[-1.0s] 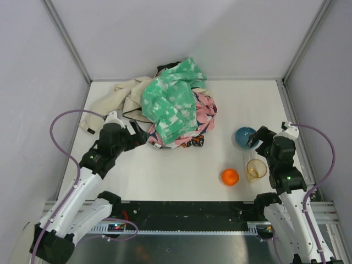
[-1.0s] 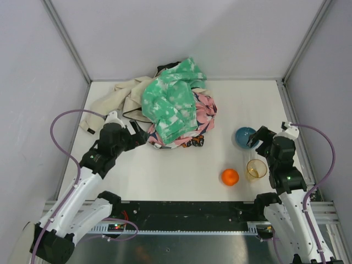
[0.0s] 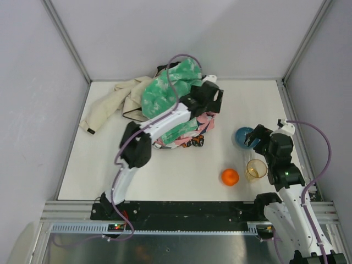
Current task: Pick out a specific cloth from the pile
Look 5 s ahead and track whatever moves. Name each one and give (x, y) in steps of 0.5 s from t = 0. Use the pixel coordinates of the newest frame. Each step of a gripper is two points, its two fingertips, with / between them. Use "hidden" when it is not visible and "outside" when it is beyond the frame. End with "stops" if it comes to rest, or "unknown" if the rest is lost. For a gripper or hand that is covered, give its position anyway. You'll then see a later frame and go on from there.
red cloth: hidden hidden (189, 115) (180, 108) (175, 112) (172, 113) (174, 117) (184, 115) (187, 115) (190, 117) (188, 118)
green and white cloth: (172, 99) (170, 95) (165, 95) (162, 91) (162, 91) (163, 92) (172, 97) (191, 107) (192, 105) (191, 104) (190, 103)
pink patterned cloth: (187, 122) (183, 124) (174, 125) (145, 123) (144, 125) (140, 126) (135, 127) (139, 127) (141, 126) (142, 126) (145, 123)
black and orange patterned cloth: (187, 135) (184, 135) (176, 136) (171, 126) (168, 129) (165, 131) (158, 135) (158, 134) (164, 131) stops
beige cloth: (129, 101) (129, 101) (128, 99) (124, 97) (123, 97) (124, 95) (131, 91) (149, 87) (152, 85) (154, 84) (156, 84)
black cloth: (171, 74) (171, 74) (171, 74) (171, 74) (171, 74) (173, 77) (183, 85) (198, 96) (199, 94) (204, 95) (204, 96)
left gripper: (208, 108)/(218, 112) (204, 118)/(214, 124) (192, 114)/(200, 118) (156, 100)/(165, 99) (155, 106)/(163, 105) (153, 107)/(162, 106) (150, 108)/(160, 105) (153, 108)/(163, 105) (153, 110)/(163, 106) (154, 112)/(164, 109) (150, 103)/(159, 115)
right gripper: (245, 143)/(255, 150) (244, 143)/(253, 149) (233, 139)/(235, 130) (194, 120)/(197, 108) (179, 117)/(181, 109) (175, 116)/(177, 109) (178, 108)/(179, 103) (186, 88)/(187, 84) (185, 88)/(187, 82) (191, 106)/(191, 92) (194, 113)/(194, 102)

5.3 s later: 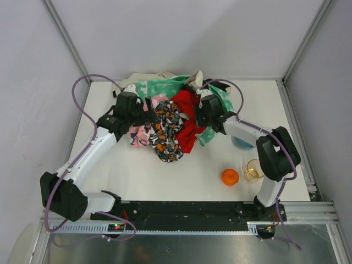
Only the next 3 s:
red cloth: (188, 118) (186, 111) (233, 42) (255, 71) (269, 94) (267, 100) (270, 102)
beige cloth: (157, 84) (158, 86) (163, 89) stops
left gripper: (148, 98)/(156, 119) (147, 98)/(155, 119) (146, 98)/(154, 119) (144, 101)/(152, 121) (142, 102)/(150, 122) (138, 108)/(149, 128) (135, 117)/(147, 136)
right gripper: (196, 118)/(195, 108) (194, 91)/(197, 83) (265, 26)/(270, 14) (274, 54)/(279, 44) (277, 77)/(282, 69) (264, 77)/(274, 80) (257, 119)/(268, 127)

